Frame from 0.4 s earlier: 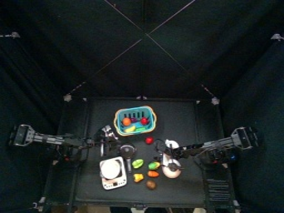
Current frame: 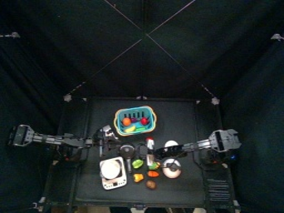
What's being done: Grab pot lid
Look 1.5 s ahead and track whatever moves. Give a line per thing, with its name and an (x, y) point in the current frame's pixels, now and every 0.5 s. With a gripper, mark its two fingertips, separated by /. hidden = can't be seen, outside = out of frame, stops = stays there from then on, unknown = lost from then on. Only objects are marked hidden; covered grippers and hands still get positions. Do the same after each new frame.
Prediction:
robot's left gripper: (119, 139)/(119, 148) (113, 139)/(113, 148) (112, 141)/(112, 149) (112, 142)/(111, 151)
robot's right gripper: (139, 158)/(139, 148) (127, 155)/(128, 146) (125, 154)/(127, 145) (124, 154)/(127, 145)

